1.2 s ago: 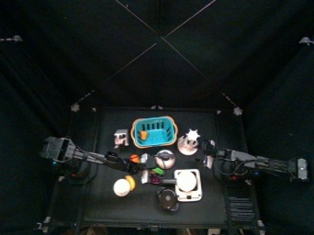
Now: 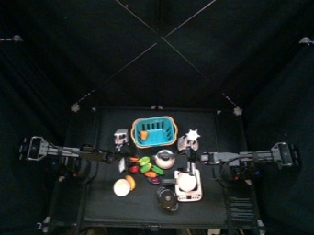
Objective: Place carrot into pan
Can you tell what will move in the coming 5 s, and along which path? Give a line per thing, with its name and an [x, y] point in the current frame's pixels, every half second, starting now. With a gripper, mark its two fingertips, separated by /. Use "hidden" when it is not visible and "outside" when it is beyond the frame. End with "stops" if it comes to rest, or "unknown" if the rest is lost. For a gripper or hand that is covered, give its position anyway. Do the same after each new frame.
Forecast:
orange toy carrot: [151, 174] [151, 174] [151, 174] [151, 174] [151, 174] [151, 174] [151, 174] [150, 174] [150, 173] [152, 171] [165, 173]
robot's left gripper: [139, 158]/[139, 167] [136, 160]/[136, 170] [135, 162]/[135, 172] [134, 168]/[132, 179] [133, 172]/[131, 182] stops
robot's right gripper: [175, 170]/[175, 158] [163, 177]/[162, 166] [157, 182]/[156, 171] [151, 182]/[151, 170] [150, 181]/[150, 170] [150, 178]/[150, 168] [151, 179]/[151, 169] [150, 178]/[150, 170] [150, 178]/[150, 169] [151, 176]/[151, 167] [165, 179]/[165, 170]

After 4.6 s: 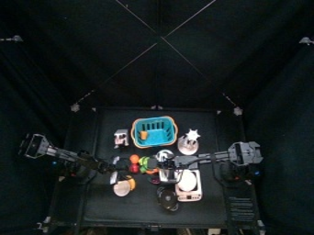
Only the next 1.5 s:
orange toy carrot: [153, 171] [167, 174] [180, 175] [186, 176]
robot's left gripper: [132, 172]/[130, 182] [133, 172]/[130, 183] [132, 173]/[128, 184] [127, 170]/[123, 180]
robot's right gripper: [153, 176]/[153, 167] [169, 179]/[168, 171] [182, 180]/[182, 172] [188, 181]/[188, 173]

